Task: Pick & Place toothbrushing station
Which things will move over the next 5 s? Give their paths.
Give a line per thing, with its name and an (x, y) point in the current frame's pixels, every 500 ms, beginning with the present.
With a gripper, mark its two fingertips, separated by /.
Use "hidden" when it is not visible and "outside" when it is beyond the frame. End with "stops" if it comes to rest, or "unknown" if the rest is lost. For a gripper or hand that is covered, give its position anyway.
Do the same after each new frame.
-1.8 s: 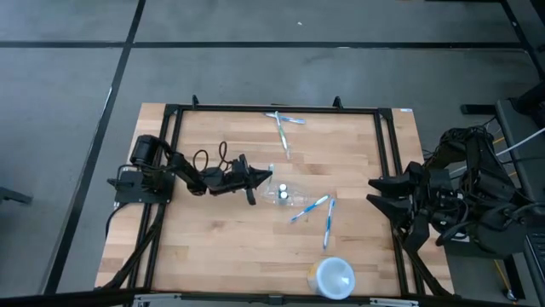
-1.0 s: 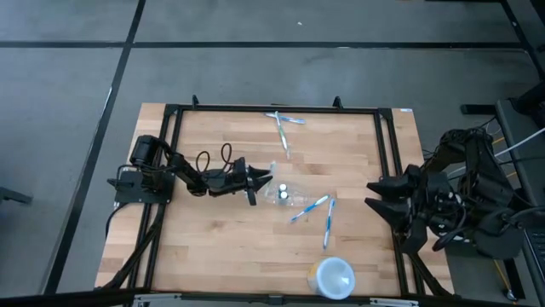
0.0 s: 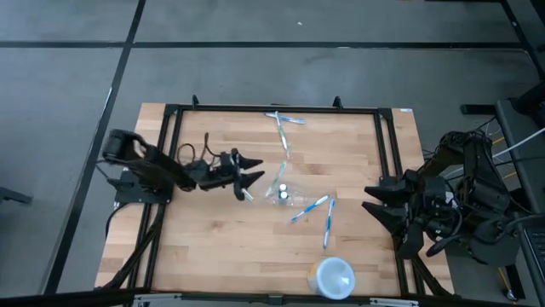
green and white toothbrush: (237, 187) (237, 187) (237, 187) (237, 187) (237, 187) (237, 187) (237, 187) (236, 187) (234, 186) (243, 176) (263, 153)
robot's left gripper: (263, 162)/(264, 172) (243, 166)/(244, 174) (234, 181)/(231, 191) (240, 187)/(235, 196) (244, 186)/(240, 195) (247, 188)/(244, 194) (248, 188)/(245, 194) (247, 191)/(246, 193) (244, 191)/(244, 191) (258, 176)/(258, 176) (266, 142)/(266, 142)

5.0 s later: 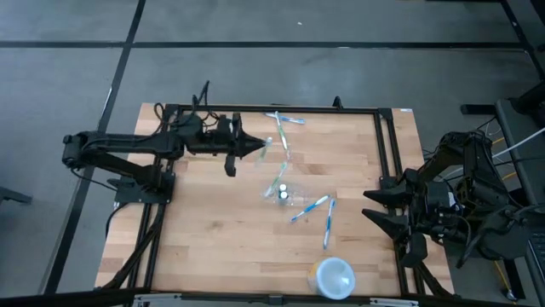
green and white toothbrush: (263, 153) (257, 161) (263, 165) (269, 175) (269, 180) (268, 180) (267, 181) (267, 181) stops
robot's left gripper: (266, 142)/(266, 142) (257, 151)/(257, 151) (262, 155)/(262, 155) (270, 166)/(270, 166) (272, 174)/(272, 174) (268, 175)/(268, 175) (267, 176)/(267, 176) (267, 174)/(268, 179) (266, 170)/(268, 177) (265, 164)/(267, 172) (264, 162)/(267, 170)
robot's right gripper: (362, 210)/(364, 194) (363, 209)/(364, 192) (365, 203)/(367, 187) (365, 202)/(367, 187) (365, 202)/(367, 187) (365, 203)/(367, 188) (365, 203)/(367, 187) (365, 202)/(367, 187) (366, 200)/(367, 185) stops

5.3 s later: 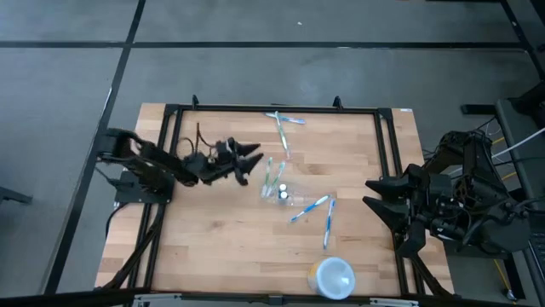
robot's left gripper: (260, 145)/(263, 154) (261, 91)/(267, 97) (261, 80)/(267, 82) (272, 100)/(279, 100) (274, 122)/(281, 122) (275, 126)/(282, 125) (279, 131)/(286, 129) (281, 128)/(286, 126) (282, 132)/(287, 130) (288, 136)/(293, 134) (285, 106)/(290, 104)
robot's right gripper: (363, 198)/(366, 183) (363, 198)/(366, 182) (363, 199)/(366, 182) (359, 207)/(362, 190) (353, 217)/(356, 200) (353, 218)/(356, 201) (352, 219)/(355, 201) (352, 221)/(354, 204) stops

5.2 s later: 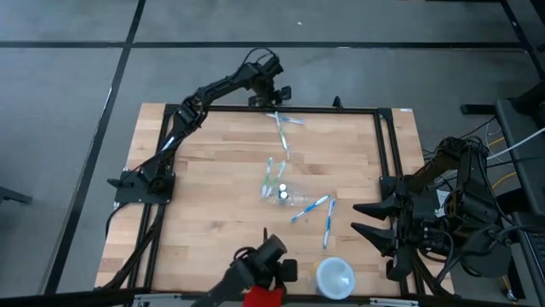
robot's left gripper: (277, 110)/(282, 108) (275, 116)/(280, 114) (277, 124)/(283, 123) (275, 123)/(281, 122) (278, 125)/(284, 124) (279, 126)/(280, 126) (283, 125)/(283, 125) (284, 117)/(284, 117) (285, 114)/(285, 114) (277, 112)/(277, 112) (270, 156)/(270, 156)
robot's right gripper: (351, 223)/(353, 206) (353, 217)/(355, 201) (353, 217)/(356, 201) (353, 218)/(355, 201) (353, 217)/(356, 201) (353, 215)/(356, 199) (353, 215)/(356, 199) (354, 213)/(357, 197) (353, 211)/(357, 195) (353, 212)/(357, 195) (352, 219)/(354, 202)

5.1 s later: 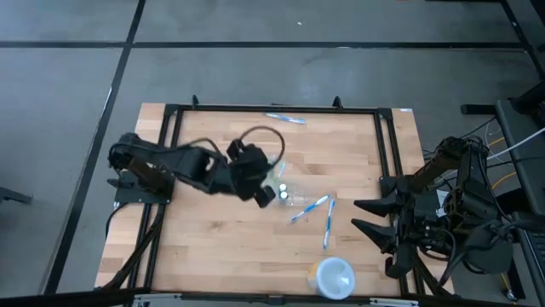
robot's left gripper: (272, 164)/(272, 164) (268, 174)/(268, 174) (263, 181)/(263, 181) (268, 185)/(269, 187) (266, 180)/(272, 186) (261, 163)/(267, 171) (252, 140)/(256, 148) (241, 132)/(243, 142) (215, 124)/(217, 135) (210, 125)/(213, 134) (229, 143)/(230, 150)
robot's right gripper: (352, 220)/(354, 202) (352, 222)/(354, 205) (350, 218)/(352, 201) (346, 222)/(347, 205) (346, 222)/(347, 205) (346, 224)/(347, 206) (346, 212)/(350, 195) (330, 191)/(338, 180) (330, 125)/(339, 120) (326, 133)/(332, 125) (317, 127)/(320, 120)

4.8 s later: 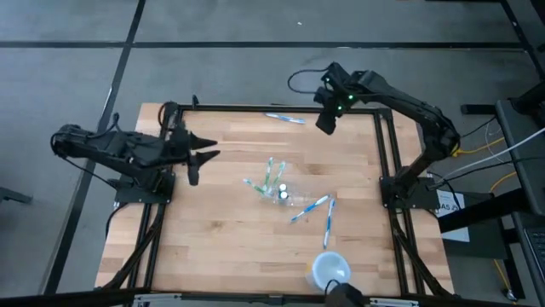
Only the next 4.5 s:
robot's left gripper: (217, 142)/(220, 150) (229, 138)/(228, 143) (217, 152)/(217, 156) (219, 156)/(220, 160) (219, 161)/(220, 164) (219, 168)/(219, 171) stops
robot's right gripper: (316, 126)/(320, 119) (328, 127)/(332, 119) (332, 117)/(337, 109) (323, 104)/(328, 97) (301, 104)/(311, 102) (274, 84)/(282, 85) (261, 60)/(269, 63) (267, 85)/(277, 85) (279, 106)/(289, 103) (287, 117)/(295, 113)

